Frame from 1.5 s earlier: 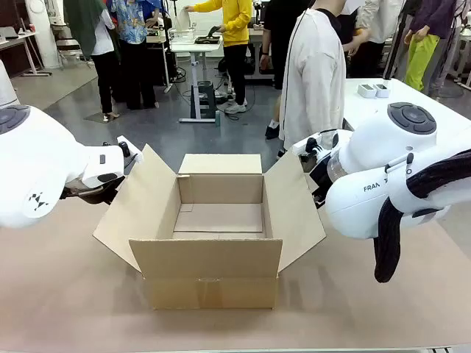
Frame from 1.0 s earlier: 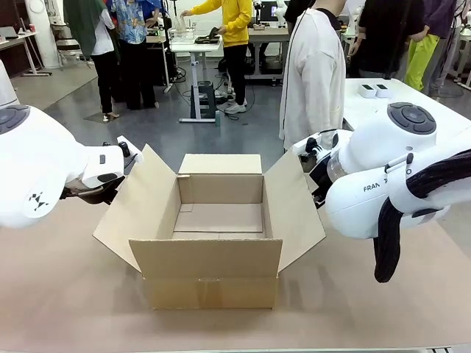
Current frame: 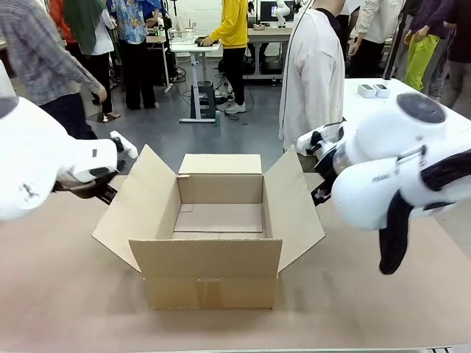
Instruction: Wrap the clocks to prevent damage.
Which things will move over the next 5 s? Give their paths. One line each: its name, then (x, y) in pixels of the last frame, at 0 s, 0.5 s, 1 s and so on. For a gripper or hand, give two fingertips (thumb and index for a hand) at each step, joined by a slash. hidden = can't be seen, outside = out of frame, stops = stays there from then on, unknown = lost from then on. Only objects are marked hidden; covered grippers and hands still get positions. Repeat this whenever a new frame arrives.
small white clock: (366, 90) (366, 90) (366, 90) hidden (369, 91) (370, 91) hidden hidden (398, 114) (398, 114) hidden
small white clock: (381, 90) (381, 90) (381, 90) hidden (383, 91) (384, 90) hidden hidden hidden (414, 115) hidden
hand on the left: outside outside outside (379, 98)/(380, 101) (391, 89)/(394, 91) (390, 91)/(393, 94) (414, 103)/(417, 107) (425, 116)/(428, 120) (451, 128)/(456, 131) (462, 133)/(469, 136) (450, 119)/(459, 122)
hand on the right: outside outside outside outside (364, 86)/(361, 92) (365, 87)/(362, 93) (377, 97)/(373, 100) outside outside outside (394, 88)/(400, 84)
robot's left gripper: (135, 215)/(112, 200) (72, 179)/(53, 162) (39, 149)/(18, 125) (40, 151)/(20, 128) (15, 122)/(21, 101) outside outside outside outside stops
robot's right gripper: (327, 193)/(302, 210) (384, 152)/(355, 172) (408, 120)/(370, 147) (402, 129)/(369, 152) (436, 90)/(448, 96) (448, 104)/outside (447, 110)/(468, 118) (437, 118)/(441, 122) (438, 122)/(441, 124) (439, 125)/(439, 125) (427, 127)/(427, 127)

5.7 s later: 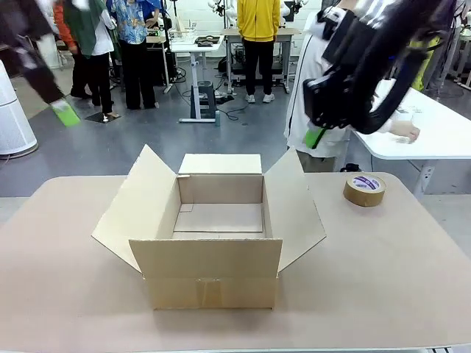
hand on the left: (408, 134)/(412, 141) (385, 114)/(392, 116) (429, 118)/(437, 122) (412, 102)/(423, 105) outside outside outside outside outside outside outside
robot's left gripper: (70, 121)/(70, 121) (118, 156)/(118, 156) (118, 156)/(118, 156) (149, 170)/(149, 170) (149, 188)/(149, 188) (142, 212)/(141, 211) (137, 226)/(137, 226) (146, 226)/(146, 226) stops
robot's right gripper: (310, 146)/(309, 145) (292, 165)/(292, 165) (295, 161)/(295, 161) (280, 181)/(280, 181) (285, 200)/(285, 200) (296, 219)/(296, 219) (296, 228)/(295, 228) (292, 226)/(292, 226) stops

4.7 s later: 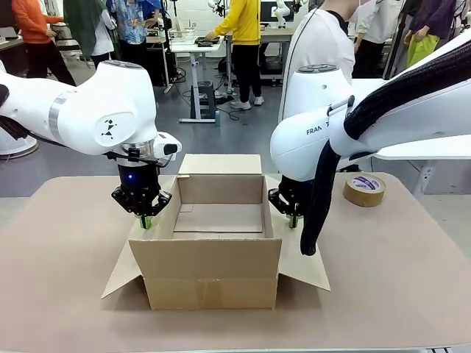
clear bubble wrap: hidden hidden hidden hidden hidden hidden hidden hidden hidden (223, 130) (223, 159)

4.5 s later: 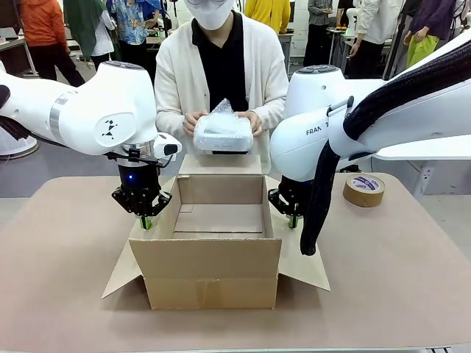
clear bubble wrap: (223, 130) (223, 159) (222, 188) (222, 217) (221, 223) stops
hand on the left: (208, 113)/(199, 126) outside outside outside outside outside outside outside outside (208, 141)/(200, 149) (221, 173)/(204, 180)
hand on the right: (237, 114)/(249, 127) outside outside outside outside outside outside outside outside (224, 179)/(241, 196) (224, 178)/(238, 194)
robot's left gripper: (146, 226)/(146, 226) (146, 226)/(146, 226) (146, 226)/(146, 226) (146, 226)/(146, 226) (146, 218)/(146, 218) (146, 218)/(146, 218) (145, 216)/(144, 216) (137, 209)/(137, 209) (132, 205)/(131, 205) (132, 205)/(131, 205) (128, 204)/(127, 204)
robot's right gripper: (293, 225)/(292, 225) (293, 225)/(292, 225) (293, 225)/(292, 225) (293, 225)/(292, 225) (312, 219)/(311, 219) (388, 190)/(388, 190) (392, 186)/(392, 186) (395, 187)/(395, 187) (427, 183)/(427, 183) (437, 179)/(437, 179) (436, 179)/(436, 179)

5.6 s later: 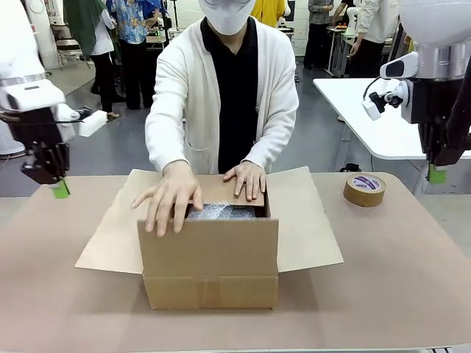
hand on the left: (199, 210)/(177, 232) (202, 212)/(181, 232) (205, 214)/(185, 232) (204, 215)/(187, 231) (203, 216)/(186, 230) (202, 217)/(185, 230) (202, 217)/(183, 230) stops
robot's right gripper: (435, 182)/(436, 182) (434, 183)/(434, 183) (433, 183)/(433, 183) (433, 183)/(434, 183) (433, 183)/(434, 183) (432, 181)/(432, 181) (397, 185)/(397, 185) (380, 198)/(380, 199) (377, 200)/(377, 200) (352, 213)/(352, 213) (319, 220)/(319, 220)

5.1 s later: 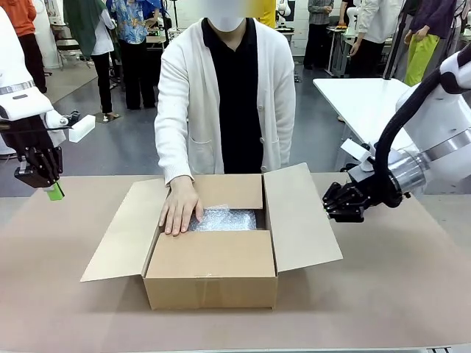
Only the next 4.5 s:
brown cardboard box: (212, 238) (206, 238) (199, 238) (194, 238) stops
robot's right gripper: (313, 221)/(313, 221) (294, 208)/(294, 208) (276, 213)/(276, 214) (260, 210)/(260, 210) (256, 212)/(256, 212) stops

